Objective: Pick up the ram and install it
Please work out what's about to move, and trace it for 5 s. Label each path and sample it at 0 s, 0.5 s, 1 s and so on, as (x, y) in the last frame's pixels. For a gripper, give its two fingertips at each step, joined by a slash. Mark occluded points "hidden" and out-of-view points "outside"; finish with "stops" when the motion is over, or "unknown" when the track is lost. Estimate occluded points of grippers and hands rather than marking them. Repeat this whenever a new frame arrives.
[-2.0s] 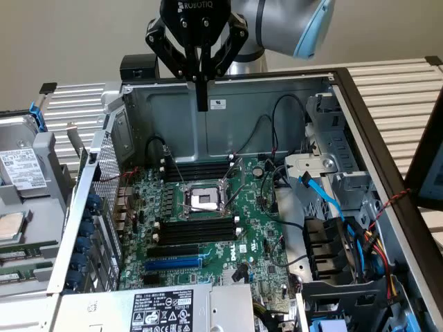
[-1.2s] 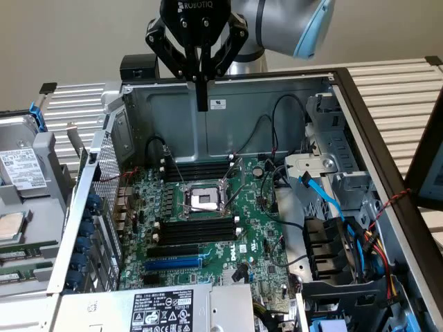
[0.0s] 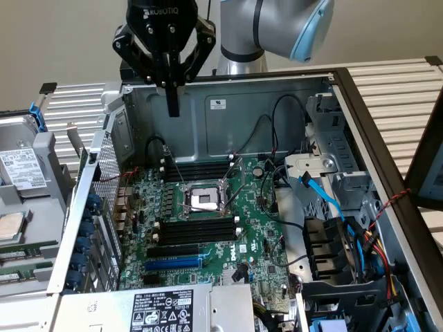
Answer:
black Robotiq gripper: (172, 116)/(177, 116) (155, 118)/(161, 118) (139, 120)/(144, 120) (122, 122)/(128, 122) (106, 124)/(111, 124) (89, 126)/(94, 126) (71, 128)/(77, 127) (54, 130)/(59, 129) (36, 132)/(42, 131) outside outside

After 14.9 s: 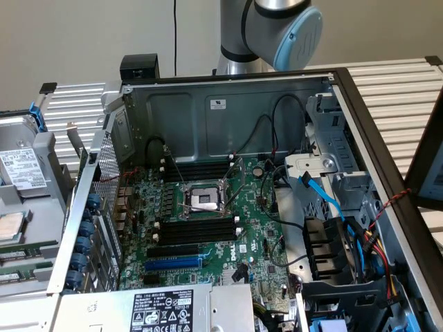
black Robotiq gripper: outside outside outside outside outside outside outside (3, 208)/(10, 195) (5, 216)/(11, 202) (7, 225)/(14, 211) (9, 233)/(15, 219)

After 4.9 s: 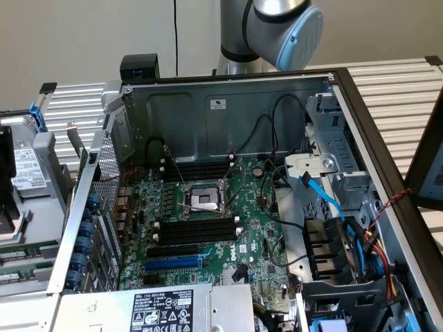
black Robotiq gripper: (9, 232)/(15, 218) (10, 237)/(16, 223) (11, 242)/(17, 228) (12, 247)/(18, 233) (14, 251)/(20, 240) (17, 256)/(22, 245) (20, 260)/(25, 249) (23, 265)/(27, 253) (24, 268)/(29, 257) (26, 271)/(30, 260) (26, 272)/(30, 262)

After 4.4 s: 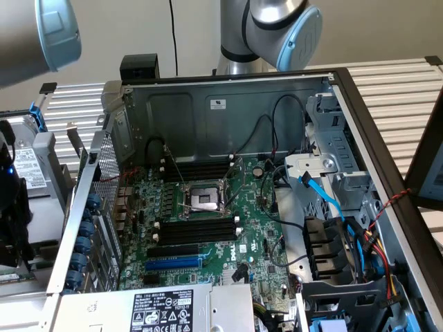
green RAM stick: (17, 276) (17, 276) (17, 276) (17, 276) (17, 275) (17, 275) (17, 275) (17, 275) (16, 273) (13, 260) (10, 248)
black Robotiq gripper: (26, 271)/(30, 260) (26, 272)/(30, 261) (26, 272)/(29, 263) (26, 271)/(28, 266) (26, 272)/(28, 268) (26, 272)/(28, 269) (26, 273)/(28, 269) (26, 273)/(28, 269) (25, 270)/(27, 267) (19, 259)/(21, 256) (13, 248)/(15, 244)

